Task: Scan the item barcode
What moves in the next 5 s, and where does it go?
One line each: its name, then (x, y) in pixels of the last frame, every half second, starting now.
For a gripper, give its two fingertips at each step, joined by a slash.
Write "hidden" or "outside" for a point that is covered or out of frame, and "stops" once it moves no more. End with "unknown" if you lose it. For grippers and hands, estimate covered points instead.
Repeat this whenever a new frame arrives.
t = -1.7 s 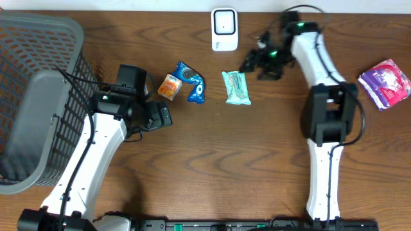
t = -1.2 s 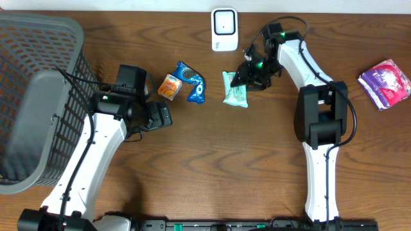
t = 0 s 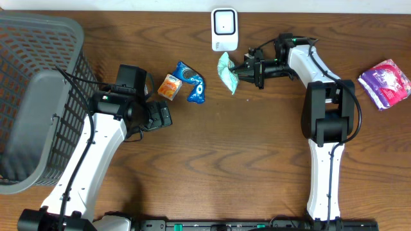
mint green packet: (227, 73) (234, 51) (241, 30) (314, 51) (346, 70) (356, 81) stops
blue Oreo packet: (192, 81) (192, 81) (192, 81) (192, 81) (192, 81) (192, 81) (192, 81) (192, 81) (193, 81) (200, 79) (213, 72)
robot's right gripper: (229, 72)/(229, 73) (233, 22)/(233, 22) (231, 13)/(231, 13) (327, 42)/(327, 42) (359, 84)/(384, 93) (321, 31)/(343, 43) (209, 74)/(229, 75) (191, 93)/(211, 93) (188, 91)/(203, 91) (220, 100)/(220, 100) (216, 77)/(216, 77)

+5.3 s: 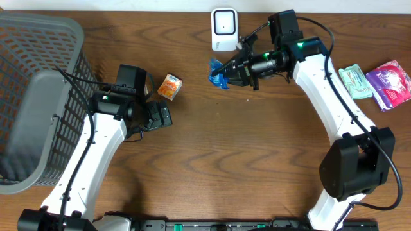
blue Oreo packet: (218, 74) (218, 78) (243, 87) (253, 117) (254, 116) (254, 116) (251, 101) (240, 50) (227, 28) (234, 30) (295, 42)
robot's right gripper: (213, 76)/(214, 77) (212, 75)/(212, 76) (241, 82)/(242, 82) (234, 112)/(255, 123) (248, 93)/(270, 104) (245, 107)/(264, 118) (256, 107)/(256, 107) (244, 46)/(244, 46) (227, 26)/(227, 26) (225, 29)/(225, 29) (315, 42)/(315, 42)

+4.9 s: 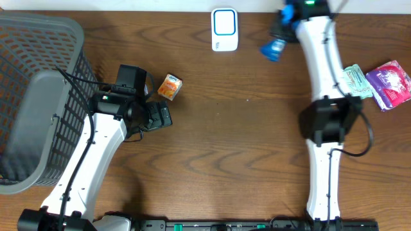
blue Oreo packet: (280, 33) (354, 78) (353, 76) (351, 74) stops
small orange packet: (170, 87) (170, 87) (170, 87) (170, 87) (169, 87) (169, 87) (174, 87) (200, 84) (203, 74) (202, 63) (224, 39)
robot's right gripper: (288, 35)/(288, 35) (362, 57)/(392, 68) (301, 42)/(323, 55) (190, 66)/(215, 71) (168, 87)/(184, 96) (170, 87)/(179, 92) (175, 90)/(175, 90) (207, 84)/(207, 84) (217, 78)/(217, 78) (199, 73)/(199, 73) (231, 36)/(231, 36)

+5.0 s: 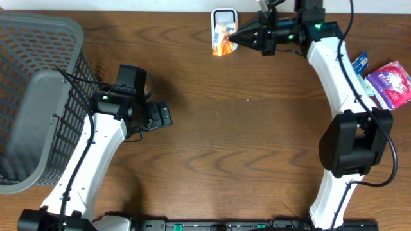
small orange packet: (224, 39) (225, 28) (229, 15) hidden hidden (374, 74) stops
robot's right gripper: (231, 36)/(231, 36) (233, 28)/(233, 28) (241, 15)/(241, 15) (231, 24)/(231, 24) (286, 25)/(286, 25) (372, 68)/(379, 69) (353, 68)/(386, 78) (341, 52)/(381, 66) (330, 143)/(377, 149) (341, 171)/(390, 175) (335, 160)/(384, 162)

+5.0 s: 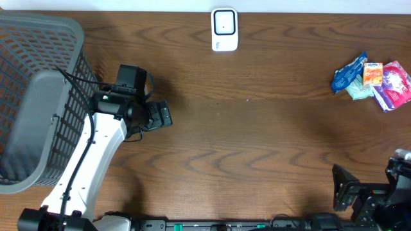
robot's right gripper: (335, 160)/(384, 162) (307, 149)/(349, 143) (294, 139)/(332, 130) (290, 131)/(327, 122) (285, 135)/(319, 127) (291, 133)/(326, 128) stops

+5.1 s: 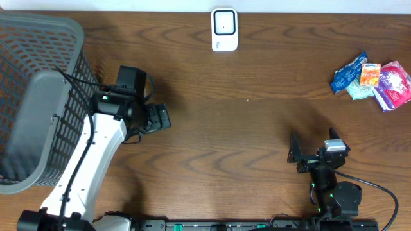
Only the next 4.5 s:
robot's left gripper: (134, 129)/(165, 121) (133, 124)/(166, 120) (132, 142)/(164, 143) (123, 137)/(154, 137) (119, 128)/(151, 131) (112, 130)/(145, 131) (109, 130)/(143, 131) stops

